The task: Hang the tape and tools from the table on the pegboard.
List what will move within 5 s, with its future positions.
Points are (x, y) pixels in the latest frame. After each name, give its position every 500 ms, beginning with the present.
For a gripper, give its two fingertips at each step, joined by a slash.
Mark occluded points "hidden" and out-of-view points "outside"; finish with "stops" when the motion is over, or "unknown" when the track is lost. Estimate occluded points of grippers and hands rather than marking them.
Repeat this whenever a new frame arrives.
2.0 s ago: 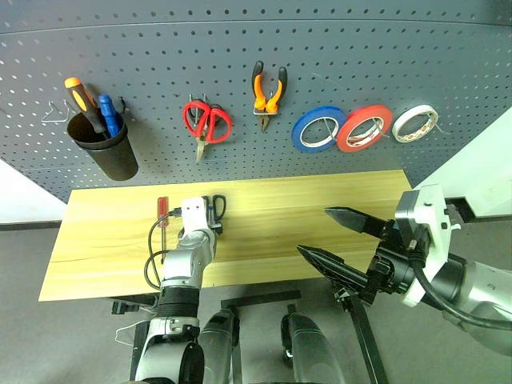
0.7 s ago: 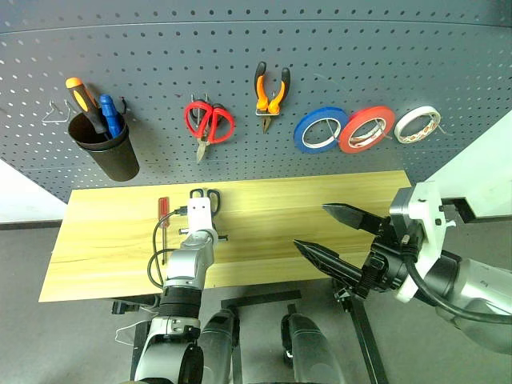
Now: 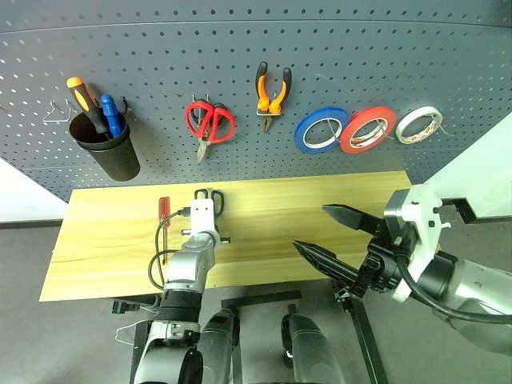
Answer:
blue-handled scissors: (208, 216) (219, 215) (229, 211) (239, 201) (248, 191) (248, 183) (229, 159) (214, 145) (209, 147) stops
left gripper: (206, 223)/(210, 223) (216, 222)/(220, 223) (225, 218)/(229, 219) (234, 207)/(238, 209) (242, 197)/(246, 200) (239, 190)/(244, 194) (221, 167)/(226, 170) (208, 155)/(213, 157) (204, 157)/(210, 159) stops
right gripper: (322, 206)/(292, 241) (322, 206)/(292, 241) (323, 206)/(294, 240) (328, 201)/(298, 236) (335, 197)/(305, 233) (353, 195)/(323, 229) (372, 192)/(341, 228) (381, 189)/(349, 226) stops

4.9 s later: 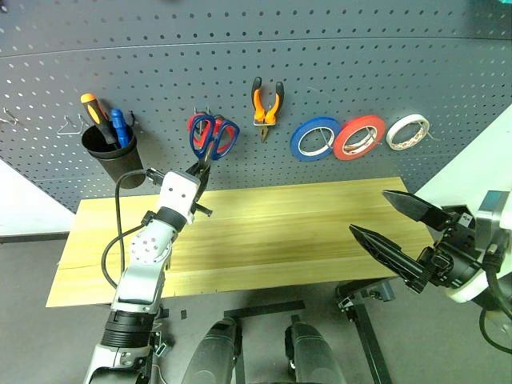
blue-handled scissors: (209, 148) (210, 150) (208, 151) (205, 150) (206, 149) (209, 147) (215, 149) (212, 149) (210, 147) (210, 140) (207, 136)
left gripper: (205, 159)/(210, 161) (205, 162)/(211, 164) (203, 163)/(209, 166) (200, 162)/(206, 164) (190, 179)/(204, 184) (176, 204)/(202, 213) (145, 217)/(178, 218) (144, 220)/(174, 220) (145, 217)/(172, 217) (148, 221)/(171, 220) (155, 221)/(171, 220)
right gripper: (382, 191)/(349, 226) (382, 193)/(349, 226) (379, 194)/(347, 227) (383, 194)/(350, 229) (385, 199)/(353, 235) (389, 206)/(358, 245) (399, 204)/(369, 247) (400, 207)/(371, 252) (401, 210)/(373, 255) (400, 216)/(374, 262) (398, 221)/(374, 267)

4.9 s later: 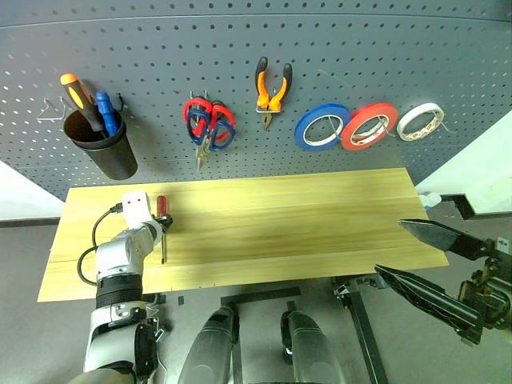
blue-handled scissors: (207, 136) (207, 138) (208, 138) (207, 139) (208, 139) (212, 144) (217, 149) (223, 155) (235, 161) (240, 164) (231, 161)
red-handled screwdriver: (162, 223) (162, 224) (167, 222) (185, 222) (213, 217) (224, 207) (199, 184) (178, 166) (148, 125) (134, 87) (140, 91)
left gripper: (154, 221)/(172, 220) (160, 223)/(167, 222) (165, 221)/(171, 220) (183, 221)/(190, 221) (213, 215)/(220, 217) (222, 204)/(230, 208) (196, 182)/(206, 187) (175, 162)/(186, 168) (143, 119)/(158, 123) (127, 78)/(144, 83) (135, 83)/(150, 89)
right gripper: (398, 221)/(374, 266) (398, 223)/(372, 269) (394, 222)/(369, 266) (387, 215)/(362, 257) (384, 208)/(358, 248) (385, 198)/(359, 238) (387, 191)/(360, 229) (386, 181)/(358, 218) (385, 170)/(357, 209) (383, 169)/(355, 208) (387, 178)/(362, 217)

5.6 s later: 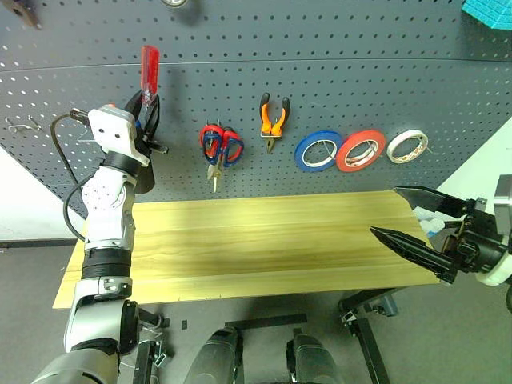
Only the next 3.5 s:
blue-handled scissors: (220, 157) (217, 156) (220, 156) (221, 158) (217, 171) (213, 176) stops
red-handled screwdriver: (148, 96) (130, 107) (105, 129) (110, 134) (118, 150) (117, 161) stops
left gripper: (143, 90)/(158, 95) (117, 93)/(139, 98) (74, 76)/(124, 84) (110, 43)/(167, 64) (183, 75)/(226, 104) (224, 173)/(248, 196) (201, 219)/(225, 238) (196, 230)/(221, 247)
right gripper: (393, 188)/(370, 228) (395, 185)/(371, 225) (392, 182)/(368, 220) (391, 173)/(366, 212) (391, 183)/(358, 213) (398, 217)/(356, 230) (392, 267)/(352, 265) (391, 281)/(353, 272)

